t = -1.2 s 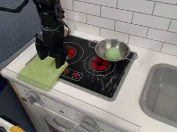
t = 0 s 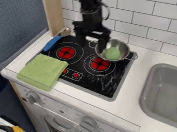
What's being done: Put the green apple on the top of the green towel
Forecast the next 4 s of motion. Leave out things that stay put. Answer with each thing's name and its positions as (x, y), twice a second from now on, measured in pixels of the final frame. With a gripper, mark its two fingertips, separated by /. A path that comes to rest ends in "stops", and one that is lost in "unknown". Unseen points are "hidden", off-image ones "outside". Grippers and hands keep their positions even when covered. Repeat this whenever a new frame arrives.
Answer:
green apple: (113, 54) (111, 54) (110, 54) (110, 53) (102, 47) (69, 51) (40, 63) (39, 69) (40, 72)
black robot gripper: (81, 47)/(101, 53) (90, 50)/(110, 56) (99, 54)/(118, 58) (100, 54)/(117, 59) (94, 48)/(108, 53) (61, 50)/(74, 58) (33, 62)/(44, 71) (31, 63)/(43, 72) (31, 57)/(45, 68)

